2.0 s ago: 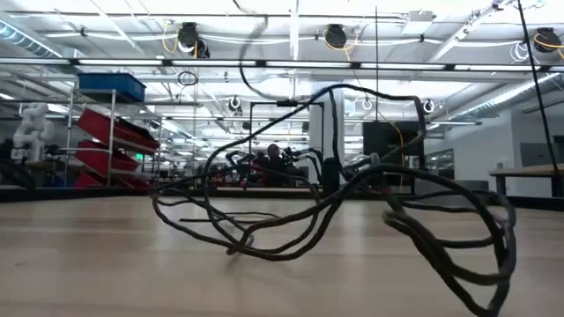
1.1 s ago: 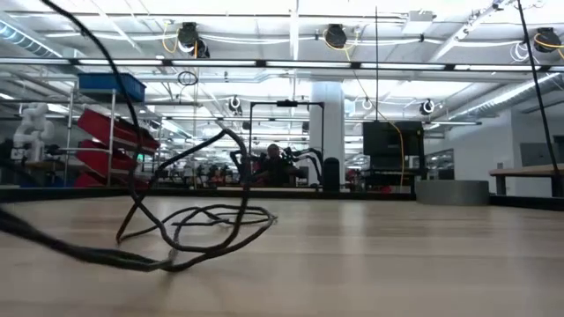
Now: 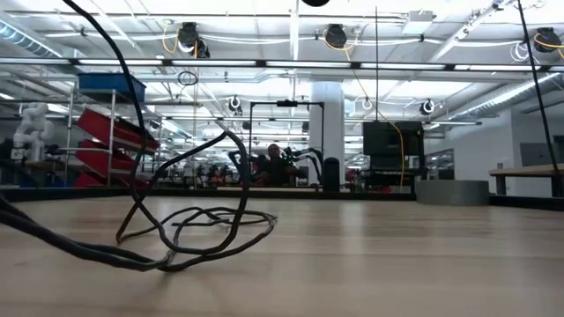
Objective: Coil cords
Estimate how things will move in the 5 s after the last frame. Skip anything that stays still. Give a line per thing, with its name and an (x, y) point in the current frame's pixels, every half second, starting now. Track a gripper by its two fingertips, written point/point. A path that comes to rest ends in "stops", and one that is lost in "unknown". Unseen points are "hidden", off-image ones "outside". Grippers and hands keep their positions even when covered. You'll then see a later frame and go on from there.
black cord: (148, 207) (145, 210) (144, 211) (175, 183) (207, 154) (214, 185) (207, 180) (190, 174) (142, 156) (104, 145) (93, 163)
robot's right gripper: outside outside outside outside outside outside outside outside (359, 1)/(359, 1) (355, 23)/(355, 23) (355, 26)/(355, 26)

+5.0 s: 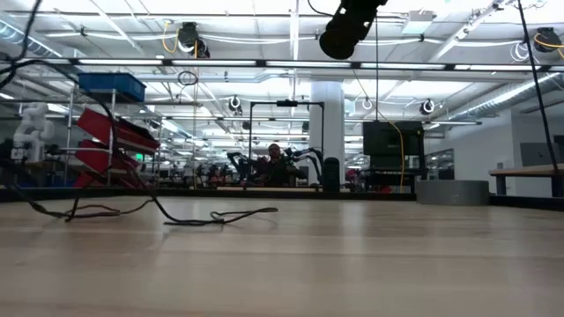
black cord: (93, 163) (88, 167) (93, 176) (93, 158) (95, 157) (95, 160) (93, 160) (91, 161) (102, 192) (139, 209) (159, 207)
robot's right gripper: (355, 26)/(355, 26) (367, 19)/(367, 19) outside outside outside outside outside stops

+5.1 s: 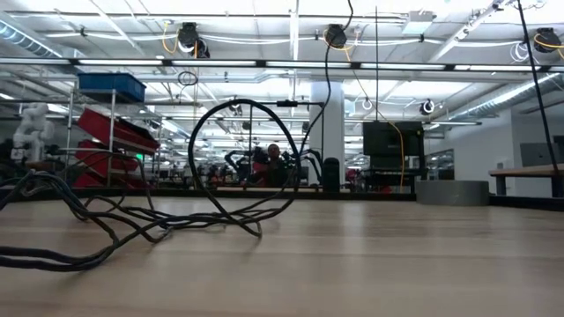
black cord: (159, 207) (159, 207) (159, 207) (159, 207) (159, 207) (159, 207) (156, 206) (152, 203) (147, 196) stops

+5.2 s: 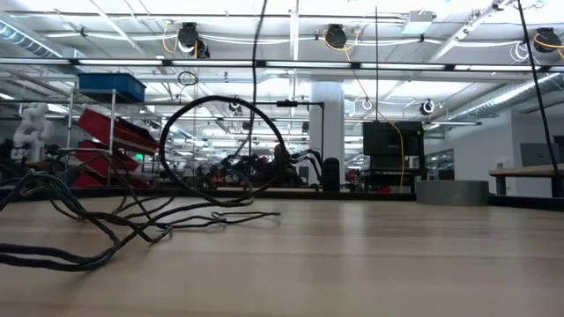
robot's left gripper: outside outside outside outside outside outside outside outside outside outside (262, 44)/(262, 44)

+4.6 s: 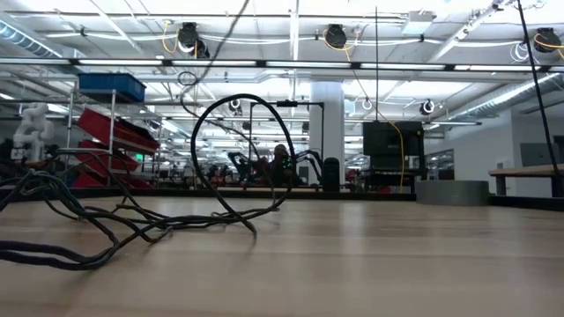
robot's left gripper: (268, 10)/(268, 10) (249, 54)/(249, 54) (224, 65)/(223, 68) (230, 54)/(230, 59) outside outside outside outside outside outside outside

